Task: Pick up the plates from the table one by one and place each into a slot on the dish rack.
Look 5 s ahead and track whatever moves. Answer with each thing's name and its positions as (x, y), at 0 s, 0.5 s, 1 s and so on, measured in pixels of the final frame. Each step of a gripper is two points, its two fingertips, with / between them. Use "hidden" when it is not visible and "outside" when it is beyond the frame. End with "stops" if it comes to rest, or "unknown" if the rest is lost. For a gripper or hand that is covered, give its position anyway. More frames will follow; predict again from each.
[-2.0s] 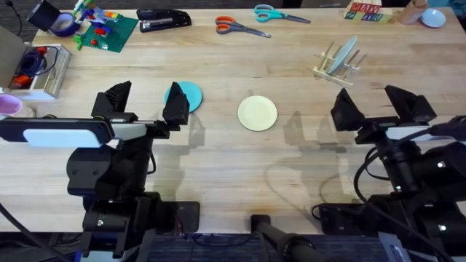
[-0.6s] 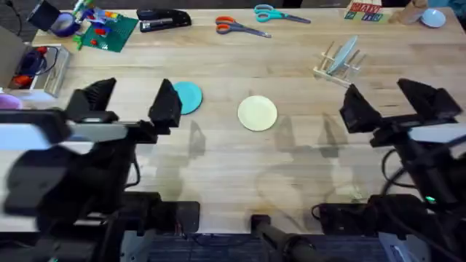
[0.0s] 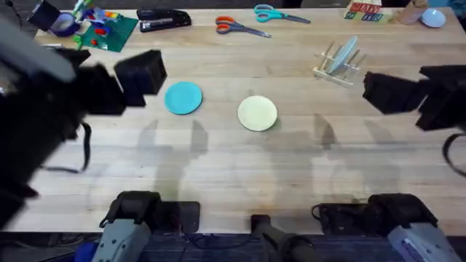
robot's left gripper: (88, 49)/(146, 49) (97, 40)/(152, 39) (98, 44)/(153, 40) (128, 43)/(128, 43) (156, 51)/(156, 51) (197, 79)/(198, 79) (226, 84)/(226, 84) (242, 93)/(242, 93) (242, 100)/(242, 100) (242, 104)/(242, 104) (245, 111)/(245, 111)
robot's right gripper: (373, 74)/(423, 70) (374, 61)/(424, 59) (376, 52)/(427, 51) stops

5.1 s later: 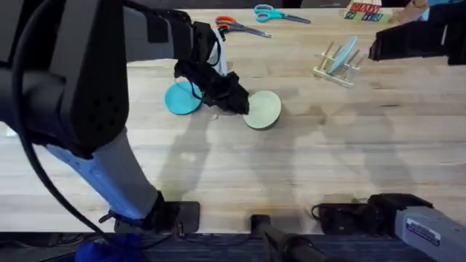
robot's right gripper: (376, 53)/(426, 52) (367, 57)/(414, 56) (323, 83)/(355, 89) (314, 94)/(342, 105) (314, 88)/(341, 100) (308, 89)/(335, 101) (282, 90)/(306, 100) (269, 98)/(291, 108) (262, 100)/(282, 109) (260, 100)/(280, 109) (257, 103)/(277, 111)

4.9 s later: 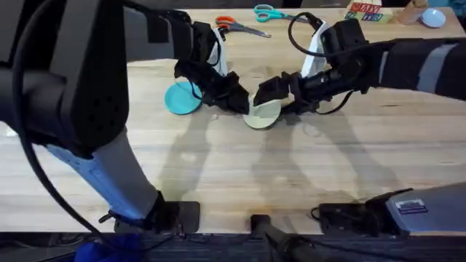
cream plate: (261, 110) (261, 110) (261, 108) (263, 102) (272, 93) (304, 78) (337, 62) (359, 52) (365, 50) (371, 48) (376, 49)
robot's left gripper: (246, 111)/(246, 111) (246, 111)/(246, 111) (246, 110)/(246, 110) (244, 110)/(244, 110) (239, 83)/(239, 83) (209, 78)/(209, 78) (184, 84)/(184, 84) (163, 82)/(201, 87) stops
robot's right gripper: (257, 103)/(277, 111) (260, 105)/(274, 110) (268, 107)/(268, 107) (268, 107)/(268, 107) (275, 92)/(275, 92) (293, 81)/(293, 81) (337, 64)/(337, 64) (380, 51)/(380, 51) (384, 50)/(384, 50) stops

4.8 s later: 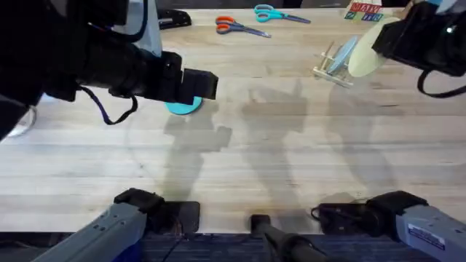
cream plate: (374, 47) (378, 51) (378, 57) (376, 60) (377, 57) (375, 53) (374, 48) (370, 48) (372, 47) (369, 48) (364, 50)
robot's right gripper: (385, 49)/(385, 49) (393, 51)/(393, 51) (395, 55)/(395, 55) (392, 58)/(392, 58) (393, 45)/(393, 45) (384, 44)/(384, 44) (391, 38)/(391, 38) (384, 39)/(384, 39) (389, 39)/(389, 39) (381, 43)/(381, 43) (379, 40)/(379, 40)

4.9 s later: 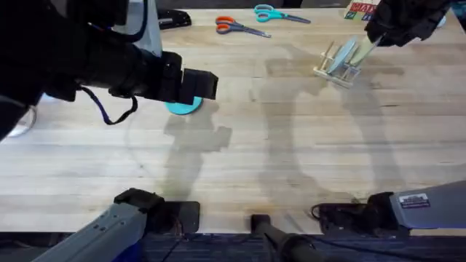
cream plate: (365, 49) (363, 51) (360, 52) (358, 54) (356, 58) (355, 58) (354, 60) stops
robot's right gripper: (379, 40)/(379, 40) (376, 42)/(376, 42) (371, 45)/(371, 45) (371, 42)/(371, 42) (368, 46)/(368, 46) (366, 48)/(366, 48) (366, 48)/(366, 48) (364, 47)/(369, 48) (366, 43)/(371, 45) (381, 44)/(391, 47) (372, 42)/(399, 49)

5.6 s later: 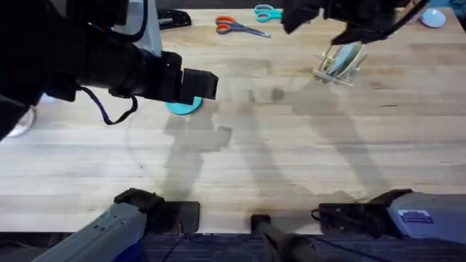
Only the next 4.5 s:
robot's left gripper: (161, 82)/(203, 88) (181, 87)/(181, 87) (171, 87)/(171, 87) (168, 88)/(168, 88) (168, 90)/(168, 90) (166, 92)/(166, 92) (166, 93)/(166, 93) (166, 90)/(166, 90) (171, 95)/(171, 95) (174, 92)/(174, 92)
robot's right gripper: (293, 29)/(334, 40) (275, 31)/(315, 43) stops

